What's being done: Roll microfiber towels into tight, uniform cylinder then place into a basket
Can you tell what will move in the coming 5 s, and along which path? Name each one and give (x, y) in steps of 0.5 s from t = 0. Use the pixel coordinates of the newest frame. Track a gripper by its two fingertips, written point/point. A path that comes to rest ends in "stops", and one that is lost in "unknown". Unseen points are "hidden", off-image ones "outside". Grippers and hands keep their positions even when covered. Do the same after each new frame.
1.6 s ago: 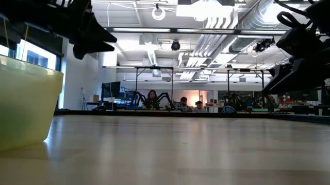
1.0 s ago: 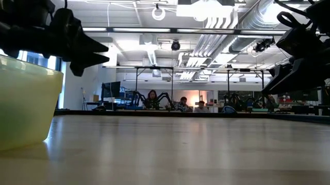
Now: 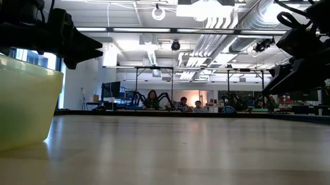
robot's left gripper: (104, 53)/(104, 46) (96, 49)/(96, 41) (90, 54)/(93, 47) (92, 52)/(91, 45) (89, 58)/(91, 51) (87, 59)/(90, 53) stops
robot's right gripper: (270, 92)/(262, 92) (270, 92)/(262, 92) (270, 92)/(262, 92) (270, 92)/(262, 92) (270, 92)/(262, 92) (270, 92)/(262, 92) (270, 91)/(262, 91) (266, 57)/(259, 62) outside/(261, 2) outside/(256, 4) (251, 22)/(252, 26)

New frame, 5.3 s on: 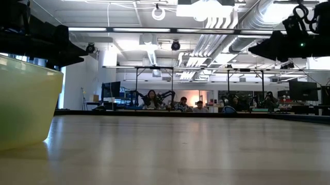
robot's right gripper: (248, 47)/(250, 49) (253, 63)/(257, 64) stops

